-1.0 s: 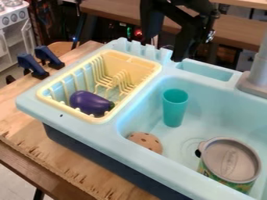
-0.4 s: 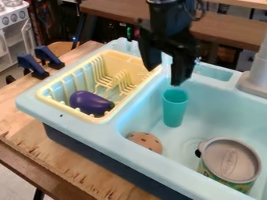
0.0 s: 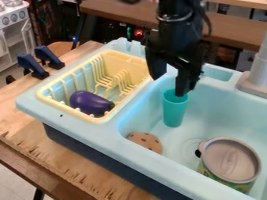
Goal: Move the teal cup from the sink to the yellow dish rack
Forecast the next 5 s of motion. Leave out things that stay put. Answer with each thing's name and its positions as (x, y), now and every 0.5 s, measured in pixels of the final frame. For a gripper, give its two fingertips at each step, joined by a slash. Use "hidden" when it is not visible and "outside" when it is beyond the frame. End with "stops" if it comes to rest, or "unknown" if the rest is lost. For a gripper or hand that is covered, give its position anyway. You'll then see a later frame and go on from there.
teal cup: (175, 108) (175, 108) (175, 108) (175, 106) (180, 98) (184, 91) (167, 65) (144, 43) (123, 53) (130, 67) (129, 72)
black robot gripper: (156, 79)/(180, 95) (171, 90)/(197, 105) (168, 98)/(194, 113) (174, 106)/(193, 117) (180, 97)/(193, 105) (186, 89)/(192, 93) (170, 64)/(174, 67) (149, 42)/(153, 45) (128, 51)/(132, 54) (133, 63)/(139, 66) (129, 65)/(140, 69)

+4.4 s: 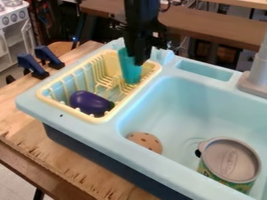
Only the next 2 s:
teal cup: (130, 66) (130, 71) (129, 76) (129, 80) (129, 80)
black robot gripper: (134, 63)/(139, 65) (130, 65)/(140, 69) (125, 67)/(141, 72) (122, 63)/(145, 70) (128, 37)/(155, 44)

